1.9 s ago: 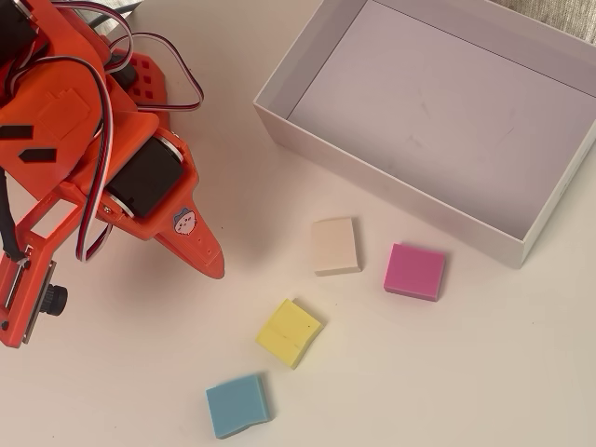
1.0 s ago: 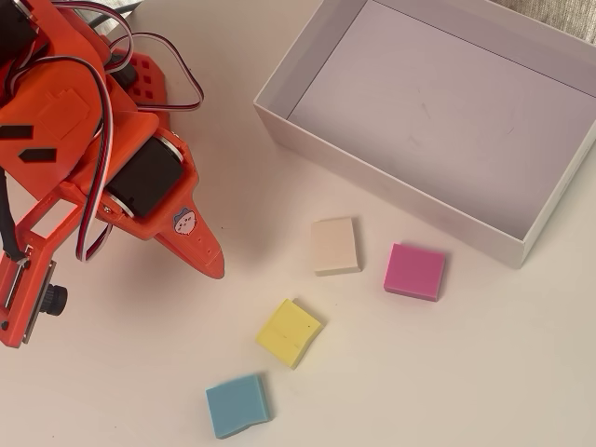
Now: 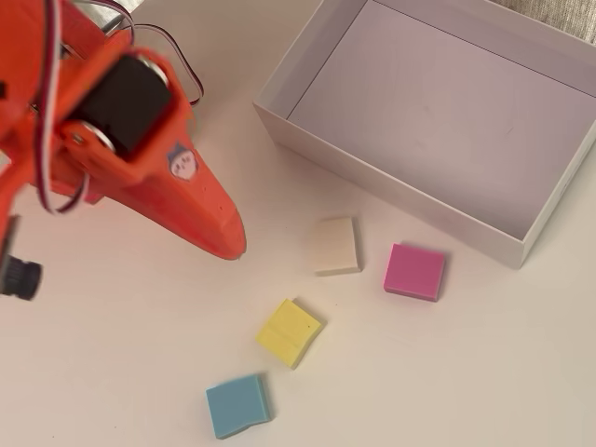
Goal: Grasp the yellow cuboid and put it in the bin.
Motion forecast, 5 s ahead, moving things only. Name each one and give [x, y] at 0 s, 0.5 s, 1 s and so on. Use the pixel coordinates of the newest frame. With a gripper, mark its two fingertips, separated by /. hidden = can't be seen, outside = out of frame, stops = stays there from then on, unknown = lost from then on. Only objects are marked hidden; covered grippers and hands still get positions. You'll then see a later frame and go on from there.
yellow cuboid: [290, 333] [290, 333] [290, 333] [290, 333] [290, 333] [286, 332] [296, 330] [369, 308] [393, 158] [416, 89] [428, 121]
gripper: [240, 261]/[244, 261] [248, 245]/[324, 266] [265, 310]/[334, 355] [252, 314]/[316, 361] [265, 327]/[327, 372] [266, 327]/[295, 347] [273, 335]/[293, 349] [389, 290]/[412, 288] [428, 22]/outside [409, 82]/outside [393, 224]/[455, 130]

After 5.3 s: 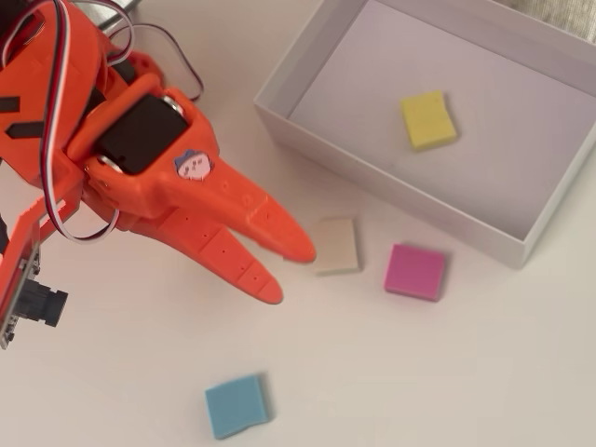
gripper: [285, 305]/[319, 290] [236, 297]/[256, 308] [230, 293]/[230, 293] stops

